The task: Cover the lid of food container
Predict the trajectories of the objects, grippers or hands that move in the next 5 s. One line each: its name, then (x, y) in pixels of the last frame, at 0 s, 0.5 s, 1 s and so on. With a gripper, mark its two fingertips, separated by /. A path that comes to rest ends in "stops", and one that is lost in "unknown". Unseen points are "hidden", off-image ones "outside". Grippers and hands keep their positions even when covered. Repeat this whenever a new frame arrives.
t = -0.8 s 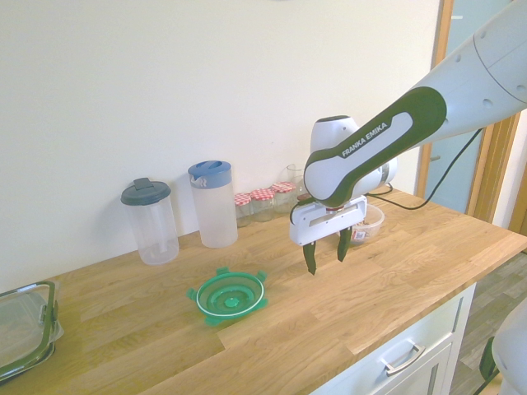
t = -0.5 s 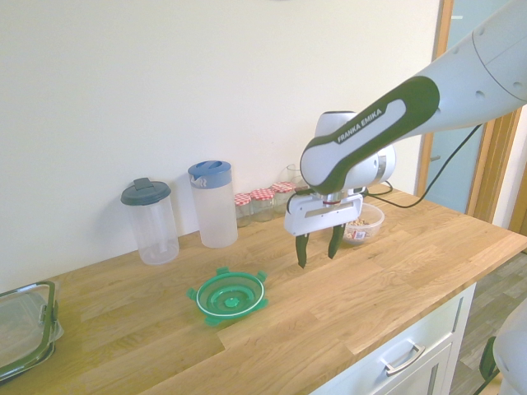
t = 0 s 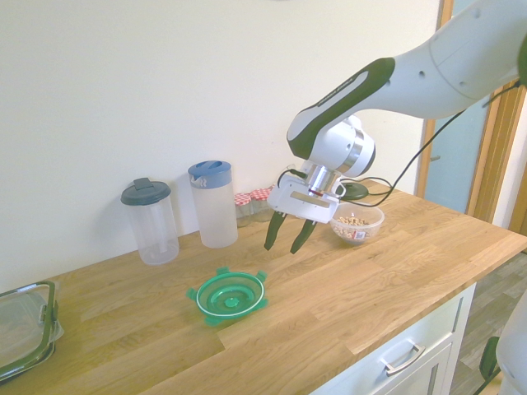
green round lid: (231, 296) (231, 296) (230, 297) (229, 297) (226, 297) (225, 296) (240, 275) (272, 240) (325, 187) (357, 166) (375, 168)
robot gripper: (268, 250)/(292, 253) (241, 268)/(265, 275) (234, 276)/(260, 282) (229, 283)/(256, 288) (235, 287)/(250, 290) (241, 290)/(246, 290) (255, 266)/(261, 265) (284, 227)/(289, 225) (328, 171)/(333, 167) (357, 151)/(361, 148) (367, 156)/(370, 153)

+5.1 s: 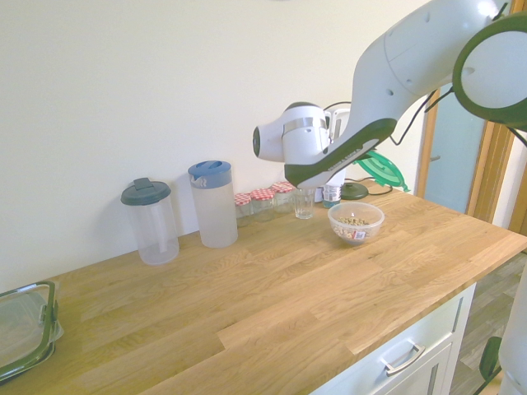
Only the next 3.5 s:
green round lid: (380, 169) (372, 184) (367, 187) (365, 190) (362, 194) (358, 199) (352, 206) (347, 213)
clear plastic bowl of nuts: (356, 223) (356, 223) (356, 223) (355, 224) (354, 225) (350, 227) stops
robot gripper: (370, 158)/(372, 155) (362, 177)/(364, 173) (357, 181)/(360, 177) (355, 185)/(357, 181) (352, 190)/(354, 185) (347, 196)/(350, 190) (338, 210)/(346, 195) (330, 223)/(341, 199)

